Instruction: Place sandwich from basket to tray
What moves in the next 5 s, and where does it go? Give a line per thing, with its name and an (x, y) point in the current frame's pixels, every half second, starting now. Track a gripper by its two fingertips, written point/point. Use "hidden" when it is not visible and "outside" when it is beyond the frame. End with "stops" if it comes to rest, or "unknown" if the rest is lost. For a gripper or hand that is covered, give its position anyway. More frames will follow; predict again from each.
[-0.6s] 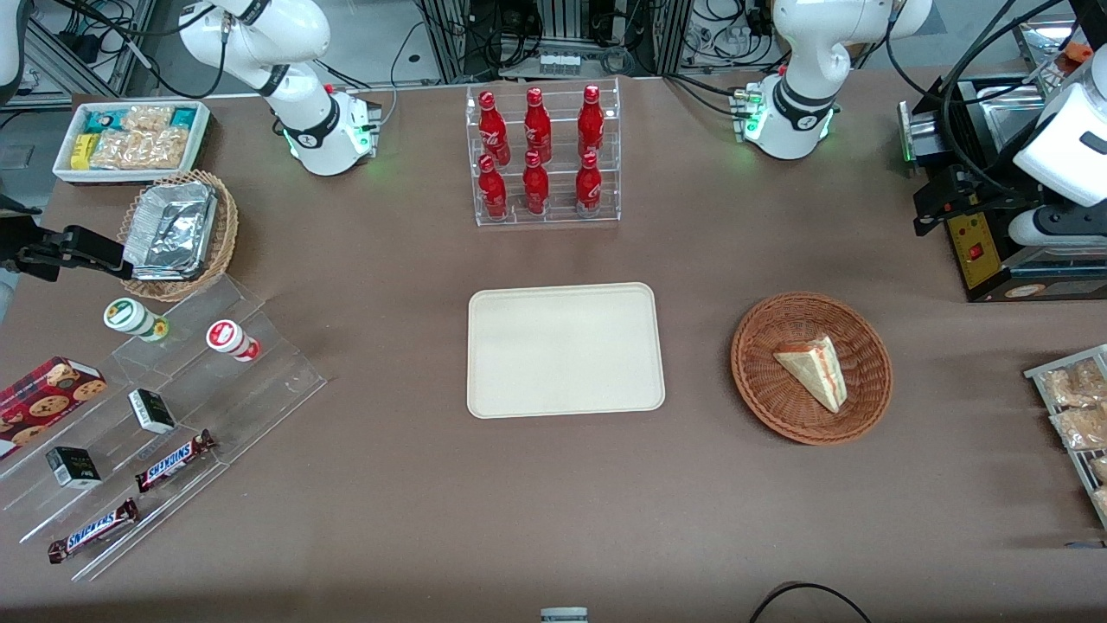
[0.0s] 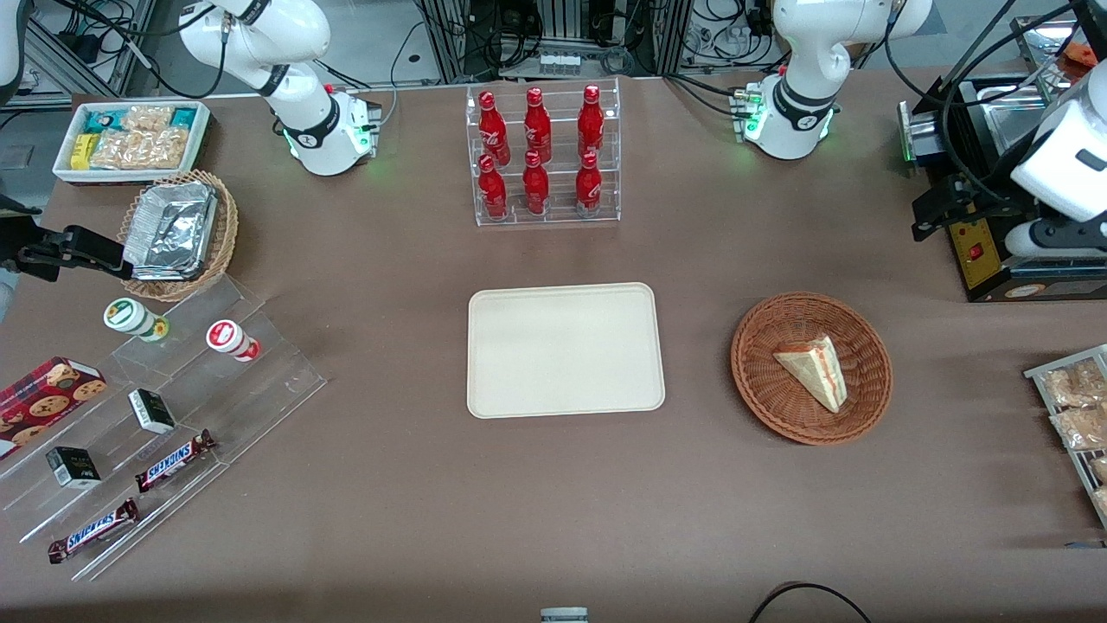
triangular sandwich: (816, 370) (816, 370) (816, 370) (816, 370) (816, 370) (816, 371) (800, 371) (742, 362) (685, 353) (628, 353) (577, 363)
gripper: (916, 236)/(992, 235) (863, 316)/(921, 303) (829, 348)/(869, 324) (814, 362)/(851, 336) (808, 370)/(843, 345) (801, 372)/(834, 348) (811, 370)/(823, 361) (827, 347)/(834, 342) (720, 321)/(729, 318) (615, 320)/(623, 319) (571, 340)/(578, 340)

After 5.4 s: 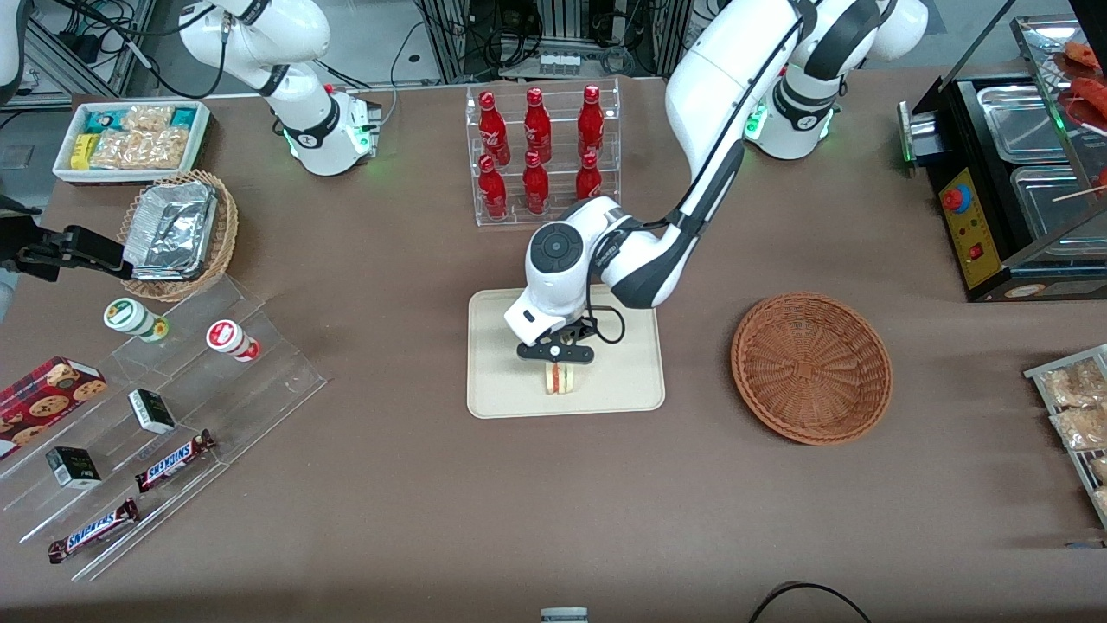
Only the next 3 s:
gripper: (556, 341)/(563, 342) (542, 340)/(568, 342) (543, 334)/(597, 327) (682, 316)/(744, 297) (829, 263)/(899, 255) (878, 239)/(950, 237) (930, 235)/(1003, 239)

